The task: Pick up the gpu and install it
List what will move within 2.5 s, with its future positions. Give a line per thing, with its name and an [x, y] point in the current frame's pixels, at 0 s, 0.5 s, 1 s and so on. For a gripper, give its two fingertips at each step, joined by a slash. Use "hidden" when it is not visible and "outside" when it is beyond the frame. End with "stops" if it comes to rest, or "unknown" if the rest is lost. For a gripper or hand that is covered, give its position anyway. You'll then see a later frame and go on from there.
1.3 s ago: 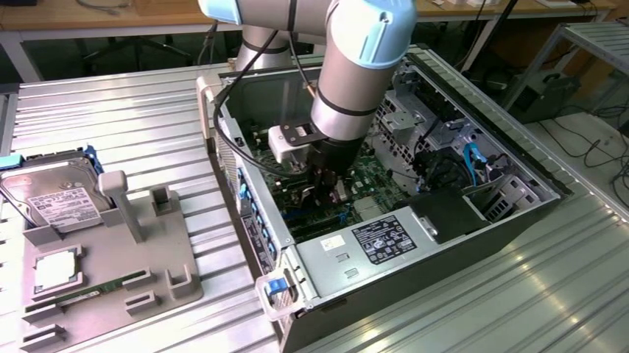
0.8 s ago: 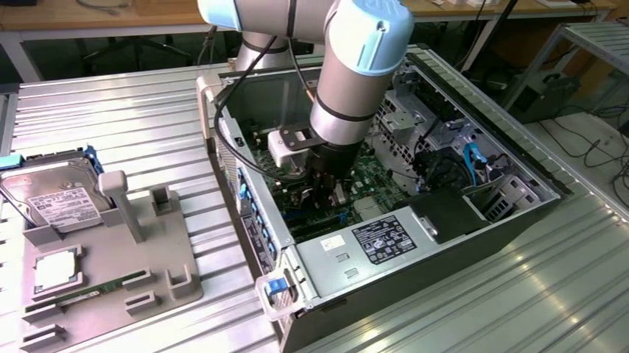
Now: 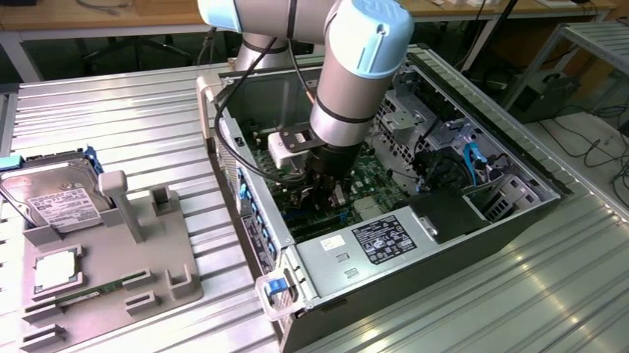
gripper: [310, 200]/[314, 209] [311, 192]/[317, 205] [313, 184]/[320, 197] [316, 176]/[323, 189] [319, 182]/[320, 182] [319, 182]/[320, 182]

